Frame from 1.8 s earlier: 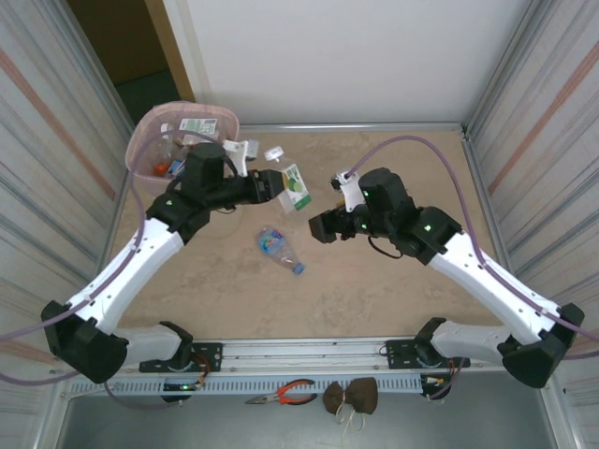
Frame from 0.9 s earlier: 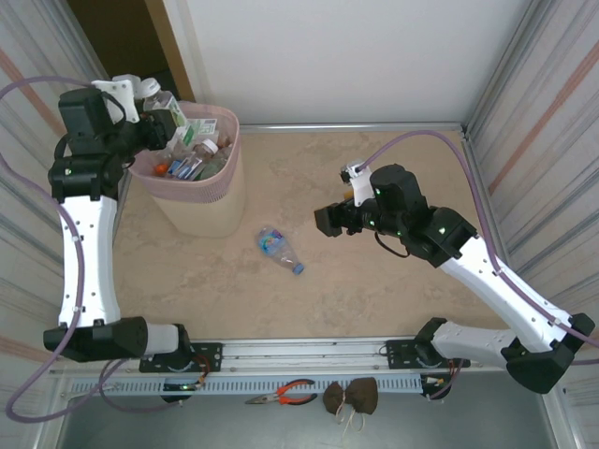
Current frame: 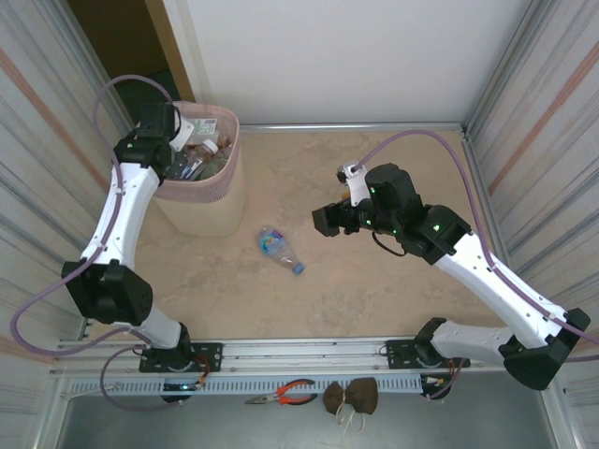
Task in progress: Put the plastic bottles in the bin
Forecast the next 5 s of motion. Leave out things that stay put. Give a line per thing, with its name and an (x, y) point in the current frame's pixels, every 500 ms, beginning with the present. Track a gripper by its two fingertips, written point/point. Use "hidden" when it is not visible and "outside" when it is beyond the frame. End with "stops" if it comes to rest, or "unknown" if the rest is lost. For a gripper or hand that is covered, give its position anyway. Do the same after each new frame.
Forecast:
clear bottle with blue cap and colourful label: (279, 249) (279, 249) (279, 249) (279, 249) (279, 249) (279, 249) (279, 249) (279, 249) (282, 237) (286, 215) (293, 213)
robot's left gripper: (161, 153)/(173, 159) (160, 150)/(185, 160) (165, 140)/(186, 145) (174, 147)/(183, 148) (175, 153)/(186, 154) (171, 159)/(185, 159) (165, 160)/(181, 160) (165, 160)/(182, 161) (170, 161)/(186, 161) (190, 161)/(205, 163) (241, 173)/(255, 184)
robot's right gripper: (316, 212)/(342, 198) (316, 212)/(342, 198) (316, 212)/(342, 198) (315, 212)/(342, 198) (311, 214)/(338, 200) (302, 231)/(325, 218) (289, 261)/(306, 247) (289, 275)/(302, 263) (297, 271)/(304, 264) (300, 247)/(308, 240) (314, 228)/(321, 218)

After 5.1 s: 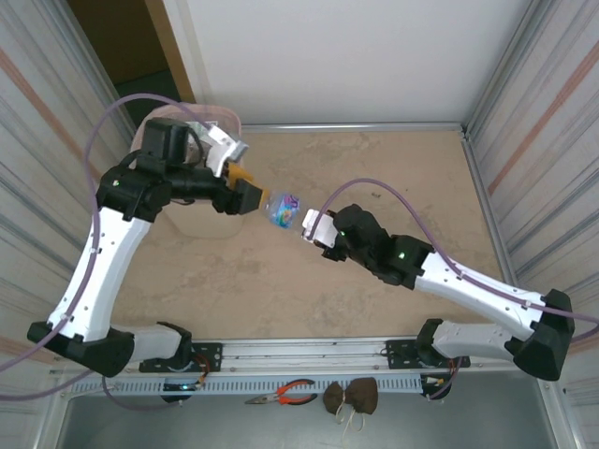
clear bottle with blue cap and colourful label: (295, 214) (300, 239) (305, 249) (302, 244) (293, 231) (263, 189) (216, 126) (221, 126) (220, 140) (220, 143) (221, 149)
robot's left gripper: (253, 180)/(267, 195) (294, 217)/(303, 237) (302, 235)/(309, 252) (304, 237)/(311, 254) (311, 244)/(315, 254) (275, 186)/(283, 195) (213, 120)/(227, 121) (222, 122)/(236, 122) (212, 136)/(234, 133) (207, 95)/(222, 95) (227, 135)/(230, 135)
robot's right gripper: (318, 230)/(323, 219) (330, 232)/(330, 221) (337, 235)/(335, 225) (335, 228)/(334, 218) (335, 233)/(333, 217) (341, 239)/(348, 205) (337, 241)/(347, 206) (334, 244)/(345, 208) stops

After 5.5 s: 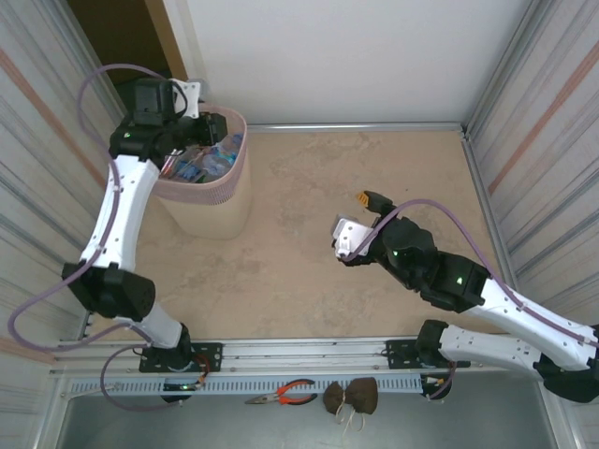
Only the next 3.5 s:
clear bottle with white cap and green label: (173, 158) (173, 157) (173, 157) (172, 157) (173, 151) (175, 142) (177, 139) (178, 137)
clear bottle with blue cap and colourful label: (223, 156) (222, 156) (222, 156) (222, 156) (222, 152) (223, 144) stops
cream bin with pink rim: (196, 170) (196, 170) (195, 170) (195, 170) (196, 164) (198, 157) stops
robot's left gripper: (218, 126)/(226, 125) (190, 167)/(209, 168) (172, 225)/(206, 222) (179, 237)/(213, 238) (190, 219)/(221, 225) (193, 212)/(223, 218) (194, 210)/(223, 216) (191, 209)/(221, 214)
robot's right gripper: (340, 234)/(358, 198) (368, 214)/(404, 190) (391, 218)/(429, 209) (408, 218)/(443, 221) (404, 210)/(437, 214) (399, 214)/(430, 216) (400, 205)/(431, 208) (399, 206)/(430, 208)

